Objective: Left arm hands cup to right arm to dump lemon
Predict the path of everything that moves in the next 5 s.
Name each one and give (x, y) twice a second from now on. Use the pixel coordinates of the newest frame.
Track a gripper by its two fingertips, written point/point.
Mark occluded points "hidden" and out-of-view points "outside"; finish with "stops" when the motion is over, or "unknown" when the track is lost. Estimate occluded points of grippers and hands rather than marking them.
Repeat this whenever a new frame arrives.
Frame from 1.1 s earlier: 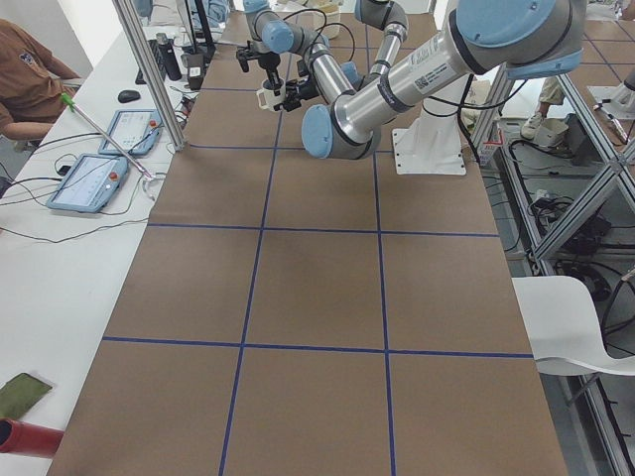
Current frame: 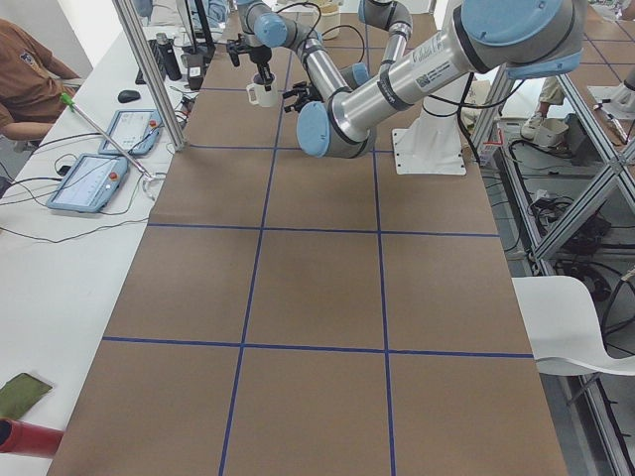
white mug: (263, 92) (259, 124) (255, 155) (259, 201) (269, 225) (279, 250) (287, 260) (294, 268) (299, 266) stops
robot's left gripper: (266, 89)/(266, 89) (254, 98)/(254, 97) (251, 143)/(251, 142) (259, 206)/(259, 205) (274, 252)/(274, 251) (278, 258)/(278, 257) (287, 268)/(287, 267) (294, 273)/(294, 272) (299, 271)/(300, 270) (297, 274)/(300, 259) (277, 280)/(284, 253)
robot's right gripper: (287, 110)/(285, 97) (285, 108)/(283, 95) (274, 99)/(272, 87) (275, 71)/(271, 60) (287, 41)/(281, 31) (307, 23)/(304, 17) (314, 24)/(313, 18) (315, 26)/(313, 19) (315, 26)/(314, 19) (315, 25)/(314, 19) (309, 19)/(309, 11)

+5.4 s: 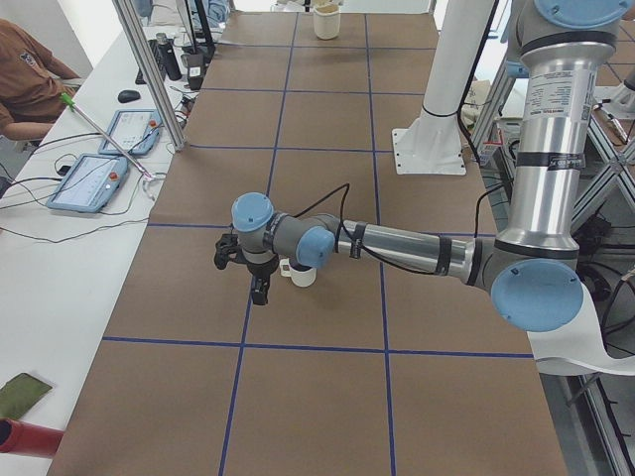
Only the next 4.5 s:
robot's left gripper: (258, 315)/(266, 284) (253, 336)/(256, 301) (256, 340)/(259, 305) (265, 337)/(268, 302) (270, 338)/(274, 303) (272, 339)/(275, 303) (272, 338)/(275, 303) (272, 338)/(276, 303) (280, 337)/(284, 302) (293, 343)/(296, 307)

